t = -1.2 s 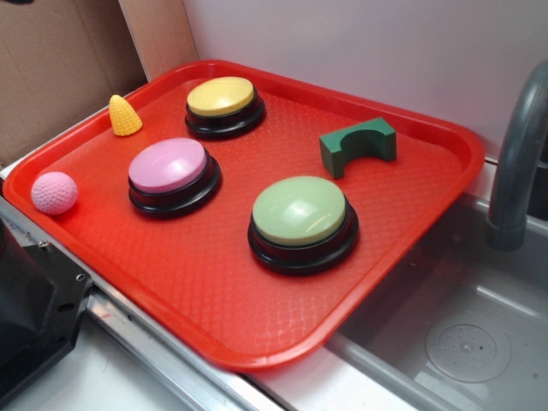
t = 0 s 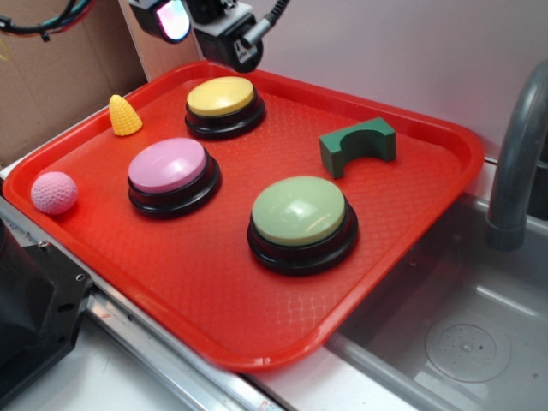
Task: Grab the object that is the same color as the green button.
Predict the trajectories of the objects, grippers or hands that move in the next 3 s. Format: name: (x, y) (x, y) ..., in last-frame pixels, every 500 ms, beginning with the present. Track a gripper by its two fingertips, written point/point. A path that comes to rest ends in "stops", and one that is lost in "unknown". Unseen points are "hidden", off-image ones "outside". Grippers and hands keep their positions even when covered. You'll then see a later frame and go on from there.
robot's right gripper: (190, 45)/(244, 66) (190, 46)/(245, 66) (292, 92)/(343, 122) (303, 132)/(349, 162) (313, 140)/(357, 170) (325, 136)/(371, 166) (344, 145)/(384, 171)

